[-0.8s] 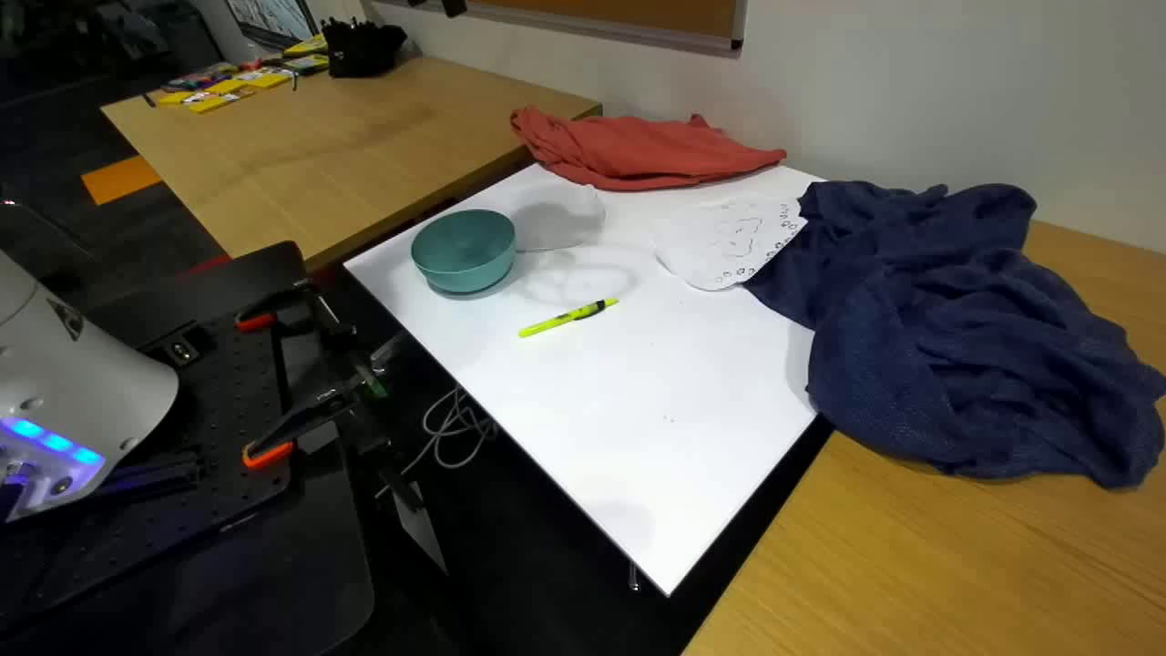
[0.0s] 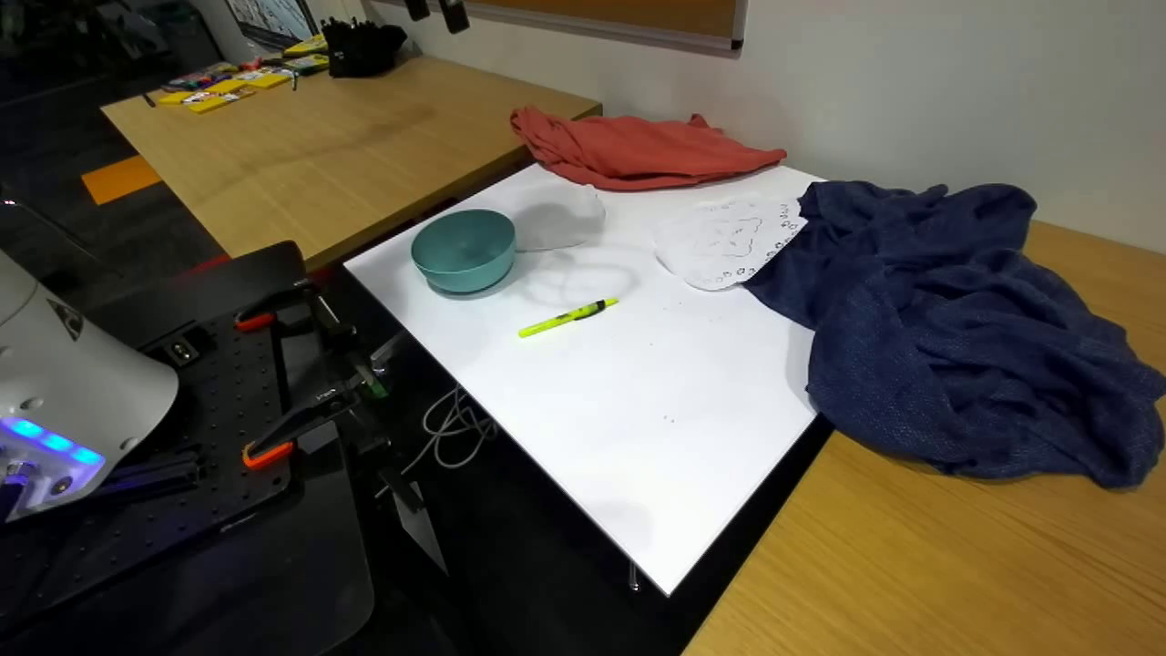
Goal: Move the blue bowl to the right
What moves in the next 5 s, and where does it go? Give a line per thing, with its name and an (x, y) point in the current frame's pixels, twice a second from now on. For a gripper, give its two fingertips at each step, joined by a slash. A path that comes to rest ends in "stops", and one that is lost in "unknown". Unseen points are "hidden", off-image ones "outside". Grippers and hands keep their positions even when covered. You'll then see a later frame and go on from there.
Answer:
teal blue bowl: (463, 251) (463, 251) (463, 251) (463, 251) (463, 251) (463, 251) (472, 246) (494, 234) (532, 215) (571, 203) (608, 230)
gripper: (461, 28)/(423, 17) (485, 90)/(447, 73) (503, 163)/(466, 140) (511, 215)/(476, 189) (515, 254)/(484, 224) (509, 274)/(484, 245) (506, 271)/(498, 260) (510, 262)/(509, 261) (547, 238)/(546, 237) (579, 243)/(579, 241) (591, 268)/(592, 266)

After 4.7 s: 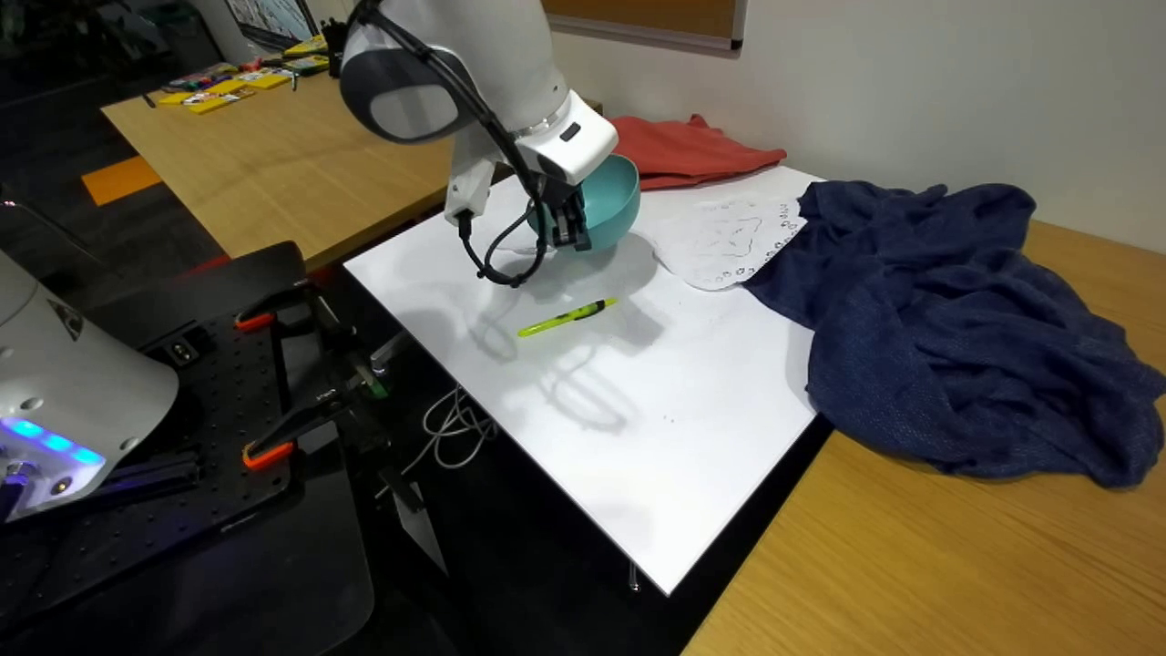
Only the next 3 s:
teal blue bowl: (585, 202) (619, 243) (653, 284) (652, 308) (649, 323) stops
gripper: (585, 248)/(584, 246) (597, 284)/(598, 282) (607, 326)/(608, 323) (598, 344)/(600, 342) (590, 351)/(603, 339) (582, 332)/(621, 293) (567, 282)/(605, 230)

